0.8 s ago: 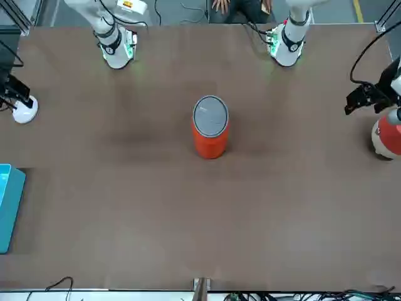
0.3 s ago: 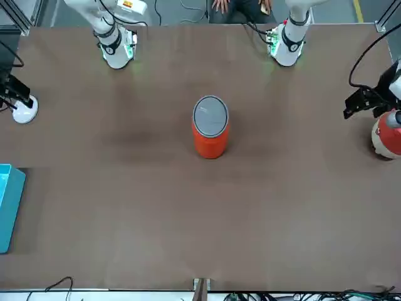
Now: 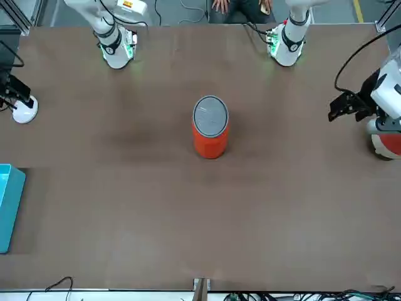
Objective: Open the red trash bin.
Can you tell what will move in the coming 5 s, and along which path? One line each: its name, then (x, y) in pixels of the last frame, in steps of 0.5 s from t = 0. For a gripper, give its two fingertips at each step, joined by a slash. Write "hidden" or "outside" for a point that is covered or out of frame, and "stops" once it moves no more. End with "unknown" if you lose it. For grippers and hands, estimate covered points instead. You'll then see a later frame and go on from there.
left gripper: (31, 107)/(33, 102) (44, 111)/(46, 105) (92, 107)/(95, 101) (154, 109)/(158, 100) (187, 108)/(195, 100) (202, 105)/(208, 98) (204, 108)/(209, 102) (205, 112)/(211, 106) (206, 115)/(212, 110) (173, 115)/(179, 107) (130, 116)/(135, 108)
right gripper: (330, 121)/(329, 115) (298, 116)/(297, 110) (258, 112)/(252, 103) (229, 112)/(225, 105) (227, 115)/(224, 109) (224, 115)/(221, 109) (224, 115)/(221, 109) (224, 115)/(221, 109) (224, 115)/(221, 109) (225, 116)/(222, 108) (232, 120)/(229, 112)

